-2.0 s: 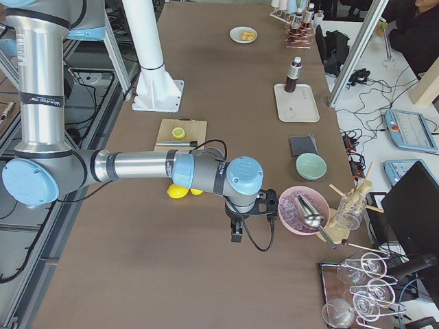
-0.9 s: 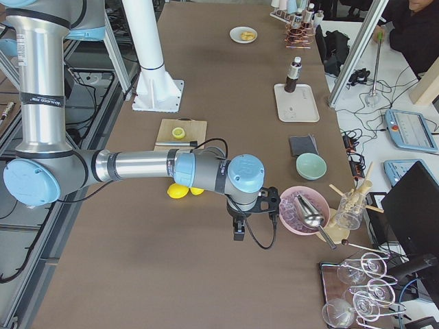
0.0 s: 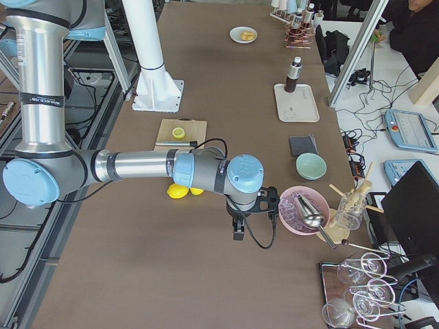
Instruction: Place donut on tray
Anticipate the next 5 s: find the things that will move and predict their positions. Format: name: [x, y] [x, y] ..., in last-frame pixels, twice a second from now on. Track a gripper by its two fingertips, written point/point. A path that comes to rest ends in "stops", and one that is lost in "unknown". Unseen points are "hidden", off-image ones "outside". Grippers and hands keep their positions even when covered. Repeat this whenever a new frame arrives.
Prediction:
robot's left gripper: outside outside [241, 1]/[241, 5] [236, 13]/[236, 17] [237, 17]/[236, 21] [239, 18]/[238, 23] [244, 23]/[243, 28] [244, 25]/[243, 30] [243, 26]/[242, 31] [243, 29]/[242, 31] [243, 30]/[243, 30]
robot's right gripper: [237, 207]/[237, 233] [237, 206]/[237, 233] [238, 204]/[239, 230] [239, 203]/[240, 229] [250, 183]/[255, 206] [260, 168]/[265, 188] [264, 155]/[268, 175] [264, 144]/[268, 164] [264, 136]/[267, 156] [264, 132]/[267, 151] [264, 130]/[268, 149]

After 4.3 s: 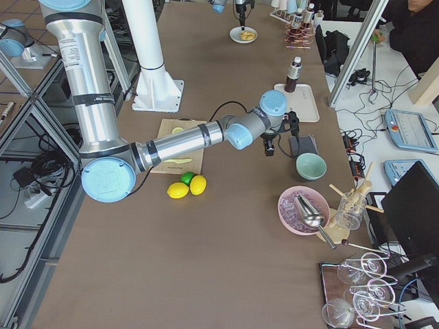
white plate: [244, 35] [246, 33] [248, 30] [251, 29] [257, 34] [253, 46] [250, 59] [248, 69] [246, 76] stops
golden donut: [248, 36] [250, 34] [252, 32] [255, 31] [261, 33] hidden hidden hidden [250, 79] stops
robot's left gripper: [243, 28]/[242, 31] [243, 30]/[243, 30] [244, 29]/[244, 29] [249, 22]/[249, 22] [254, 27]/[254, 27] [251, 40]/[251, 40] [244, 54]/[245, 54] [239, 61]/[239, 61] [235, 65]/[235, 65] stops
robot's right gripper: [264, 133]/[267, 152] [264, 131]/[267, 150] [265, 126]/[270, 145] [267, 117]/[271, 136] [264, 104]/[266, 122] [258, 92]/[259, 110] [249, 83]/[251, 100] [244, 77]/[245, 95] [242, 73]/[243, 91] [244, 76]/[243, 88] [244, 81]/[243, 90]

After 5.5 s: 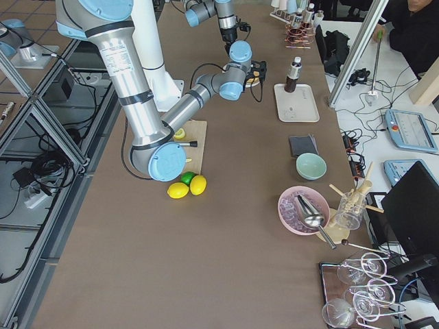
white plate: [246, 77] [246, 77] [246, 77] [250, 80] [256, 85] [261, 90] [270, 91] [282, 92] [295, 94] [300, 99] [300, 102]
golden donut: [250, 80] [250, 80] [251, 80] [256, 83] [262, 88] [269, 93] [278, 94] [289, 94] [302, 97] [306, 101] [305, 105]
robot's left gripper: [234, 66]/[234, 66] [234, 66]/[234, 66] [232, 64]/[236, 66] [231, 61]/[237, 64] [232, 60]/[239, 63] [239, 53]/[246, 56] [247, 30]/[251, 36] [252, 5]/[253, 12] outside outside outside
robot's right gripper: [244, 84]/[243, 88] [245, 86]/[245, 87] [245, 87]/[245, 87] [246, 93]/[246, 93] [248, 96]/[248, 97] [255, 102]/[255, 102] [266, 101]/[266, 102] [274, 99]/[274, 99] [288, 101]/[288, 101] [293, 109]/[292, 110] [290, 110]/[290, 111]

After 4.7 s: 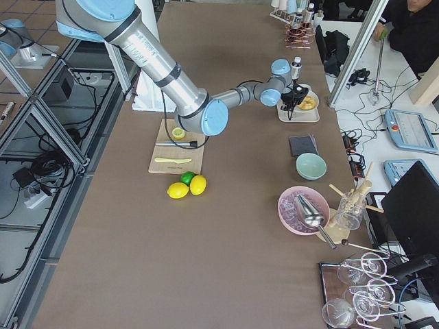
robot's right gripper: [292, 110]/[291, 111] [290, 110]/[289, 111] [298, 105]/[293, 113] [298, 108]/[291, 122] [277, 127]/[273, 142] [257, 176]/[262, 194] [238, 216]/[245, 241] [221, 231]/[225, 259] [223, 228]/[223, 255] [233, 224]/[232, 250] [240, 213]/[238, 238]

